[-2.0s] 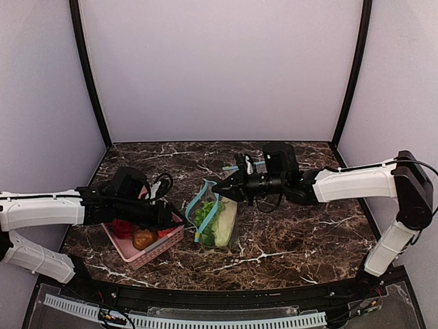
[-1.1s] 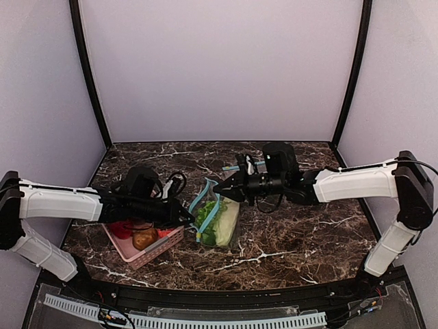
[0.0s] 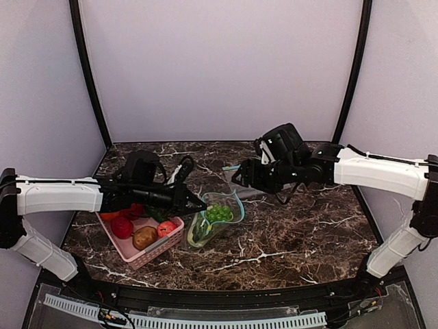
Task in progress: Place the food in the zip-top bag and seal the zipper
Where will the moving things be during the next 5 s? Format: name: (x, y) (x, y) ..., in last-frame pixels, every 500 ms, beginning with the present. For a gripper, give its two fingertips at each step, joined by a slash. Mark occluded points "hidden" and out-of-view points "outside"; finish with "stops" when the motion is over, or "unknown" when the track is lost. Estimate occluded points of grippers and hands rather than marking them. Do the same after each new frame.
pinkish-red apple: (167, 230) (167, 230) (167, 230) (167, 230) (167, 230) (167, 230) (167, 230) (167, 230) (166, 230) (167, 228) (170, 217)
left gripper: (207, 206)/(205, 208) (205, 206)/(204, 209) (203, 208)/(202, 210) (199, 211)/(198, 214) (196, 219)/(194, 222) (186, 207)/(183, 211) (168, 212)/(163, 221) (170, 217)/(165, 225) (173, 221)/(166, 230) (175, 223)/(168, 232) (176, 212)/(171, 221)
right gripper: (233, 176)/(233, 182) (239, 199)/(240, 204) (233, 201)/(234, 205) (229, 189)/(230, 193) (221, 192)/(222, 196) (220, 191)/(221, 194) (219, 191)/(220, 194) stops

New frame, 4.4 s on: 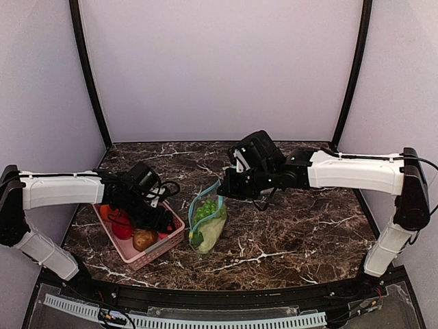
pinkish-red apple: (166, 230) (169, 219) (172, 208) (191, 187) (205, 192) (206, 199) (207, 198) (202, 207) (196, 215) stops
left gripper: (174, 224)/(168, 234) (176, 214)/(171, 222) (177, 203)/(174, 211) (193, 184)/(191, 191) (209, 190)/(205, 198) (212, 197)/(207, 205) (214, 197)/(209, 206) (209, 207)/(204, 217) (200, 209)/(196, 217) (195, 223)/(192, 230) (194, 232)/(192, 237)

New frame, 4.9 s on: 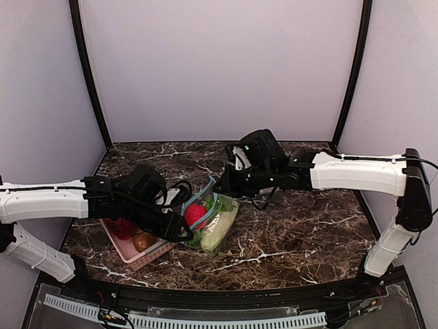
pinkish-red apple: (196, 216) (211, 204) (220, 207) (217, 213) (214, 218) (213, 217) (213, 216) (213, 216) (213, 216) (214, 218) (216, 219)
left gripper: (194, 234)/(191, 239) (199, 215)/(197, 219) (196, 215)/(194, 219) (194, 214)/(192, 218) (193, 215)/(191, 218) (192, 213)/(189, 217) (191, 212)/(189, 216) (191, 212)/(189, 216) (191, 212)/(189, 216) (188, 216)/(186, 221) (185, 222)/(183, 226)
right gripper: (211, 187)/(212, 191) (226, 181)/(227, 185) (244, 174)/(245, 178) (218, 196)/(219, 201) (209, 204)/(211, 209) (223, 188)/(225, 193) (233, 183)/(234, 188) (234, 182)/(235, 186) (237, 182)/(237, 186) stops

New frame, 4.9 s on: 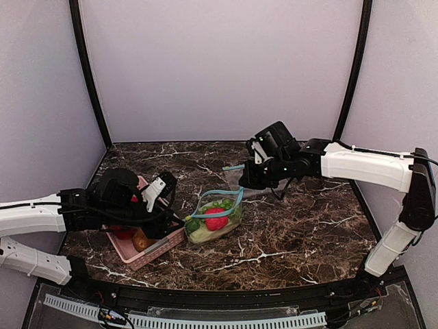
clear zip-top bag with blue zipper and green produce: (215, 216) (215, 216) (215, 216) (217, 215) (235, 219) (244, 225) (241, 230) stops
pinkish-red apple: (216, 219) (216, 219) (216, 219) (219, 216) (236, 222) (246, 231) stops
left gripper: (185, 221)/(183, 226) (187, 223)/(185, 228) (188, 222)/(186, 226) (191, 217)/(189, 220) (206, 218)/(204, 222) (216, 225)/(214, 229) stops
right gripper: (239, 182)/(240, 185) (239, 182)/(240, 185) (239, 182)/(240, 185) (242, 181)/(242, 184) (263, 187)/(264, 191) (265, 182)/(266, 187) (239, 201)/(239, 208) (221, 213)/(221, 221) (216, 215)/(216, 221) stops

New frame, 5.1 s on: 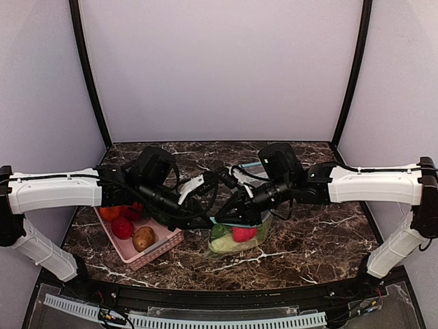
clear zip-top bag with blue zipper and green produce: (239, 231) (239, 230) (239, 227) (238, 224) (235, 225) (233, 224) (233, 223) (232, 228) (231, 233) stops
pinkish-red apple: (244, 230) (243, 229) (240, 226) (236, 222) (232, 221) (230, 219) (229, 218) (230, 224) (230, 230) stops
left gripper: (214, 223)/(212, 227) (213, 219)/(211, 222) (211, 211)/(209, 215) (207, 204)/(206, 208) (205, 199)/(203, 203) (203, 197)/(202, 200) (203, 196)/(201, 199) (209, 208)/(207, 212) (215, 218)/(212, 222) (215, 218)/(213, 221) (213, 214)/(212, 218)
right gripper: (215, 217)/(216, 221) (215, 214)/(216, 217) (218, 209)/(219, 213) (221, 205)/(222, 209) (223, 204)/(225, 207) (225, 203)/(227, 207) (226, 203)/(228, 207) (227, 209)/(228, 212) (226, 214)/(227, 218) stops

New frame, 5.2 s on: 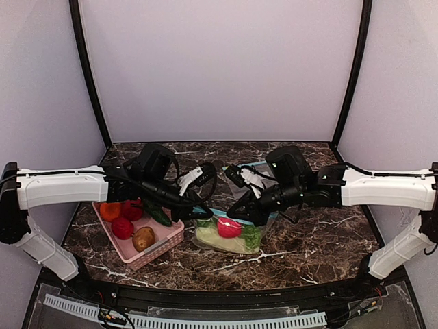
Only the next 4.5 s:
clear zip-top bag with blue zipper and green produce: (231, 231) (230, 231) (229, 233) (228, 233) (228, 233) (227, 234) (226, 234) (225, 236) stops
pinkish-red apple: (229, 226) (229, 226) (229, 228) (228, 229) (228, 228) (227, 229) (226, 231) (225, 233) (225, 236) (227, 236)
left gripper: (213, 212)/(211, 216) (212, 211)/(211, 215) (211, 215)/(210, 218) (211, 217)/(209, 219) (210, 216)/(209, 219) (210, 217)/(209, 220) (210, 217)/(209, 220) (211, 218)/(209, 221) (215, 220)/(213, 224) (218, 223)/(216, 228)
right gripper: (227, 212)/(228, 216) (227, 212)/(229, 215) (228, 216)/(230, 220) (232, 217)/(234, 221) (235, 219)/(237, 224) (229, 224)/(231, 228) (223, 221)/(225, 225) stops

